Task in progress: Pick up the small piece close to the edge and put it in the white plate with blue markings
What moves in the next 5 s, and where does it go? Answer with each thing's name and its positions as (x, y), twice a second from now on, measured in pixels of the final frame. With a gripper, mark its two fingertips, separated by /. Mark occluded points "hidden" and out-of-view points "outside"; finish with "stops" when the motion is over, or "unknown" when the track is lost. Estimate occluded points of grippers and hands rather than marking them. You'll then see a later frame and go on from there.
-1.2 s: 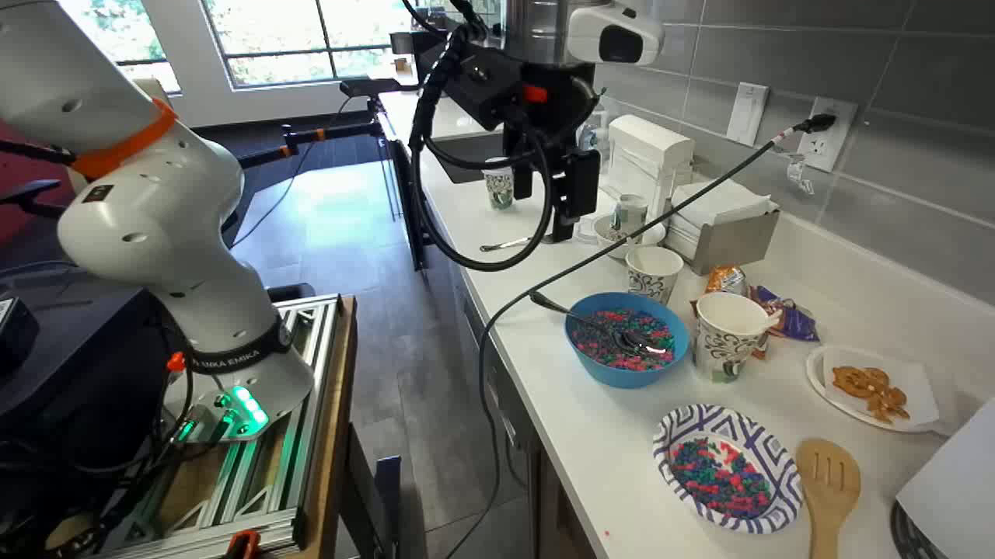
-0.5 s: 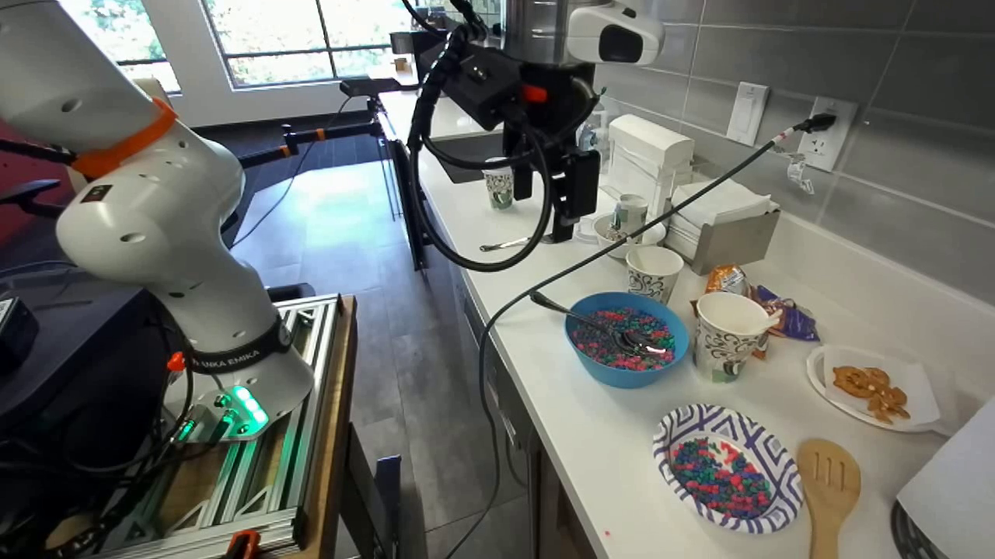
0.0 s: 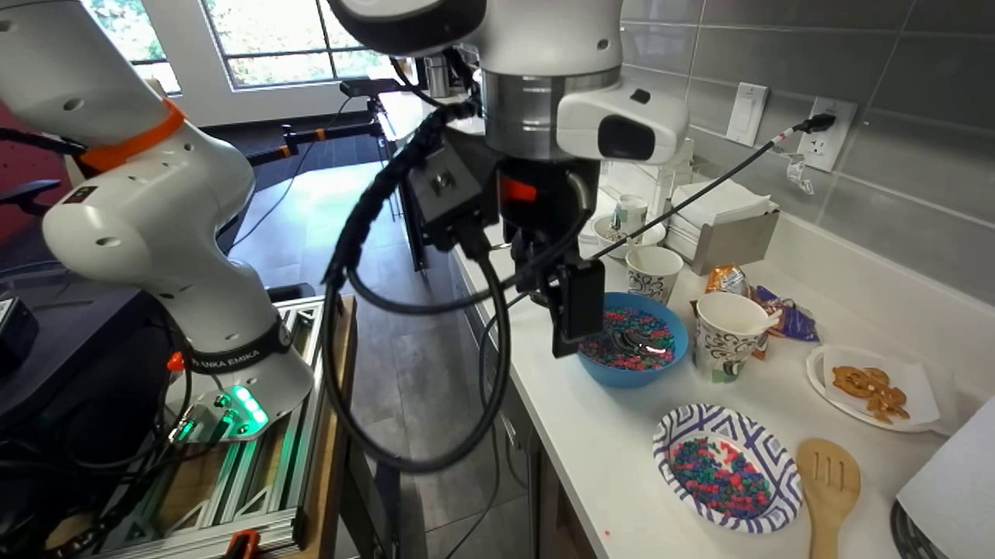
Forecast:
gripper: (561, 348)/(525, 290) (593, 393)/(547, 331) (596, 417)/(554, 351) (606, 521)/(567, 434) outside/(583, 483) outside/(602, 484) outside/(597, 490) outside/(591, 495) outside/(595, 501) (624, 557)/(598, 508) (621, 554)/(599, 514)

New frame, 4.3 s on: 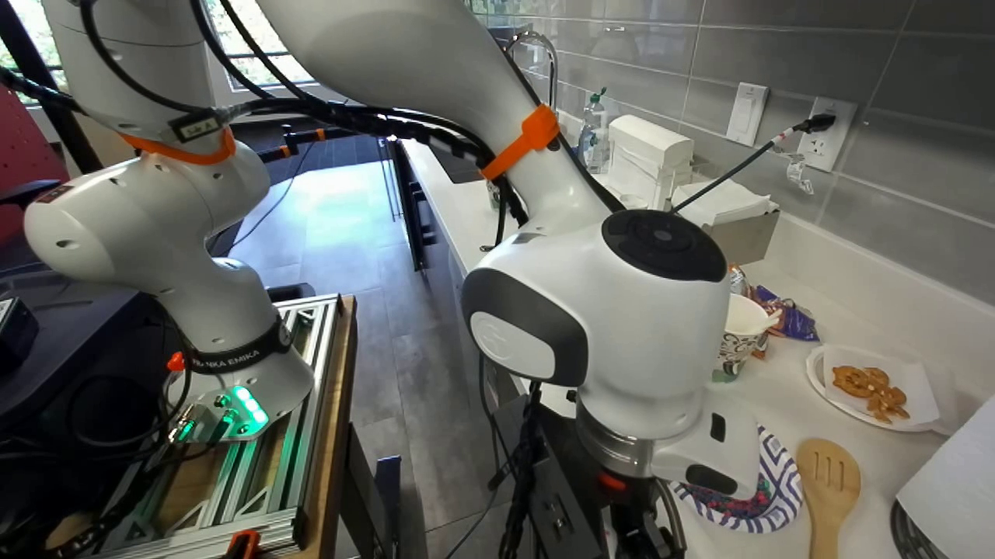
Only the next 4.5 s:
gripper: (624, 556)/(598, 508) (622, 554)/(600, 512) (617, 554)/(598, 518) (607, 533)/(606, 531) (632, 510)/(631, 509) (682, 443)/(681, 442) (724, 414)/(722, 412) (756, 440)/(713, 402) (753, 427)/(692, 365) (667, 353)/(635, 302)

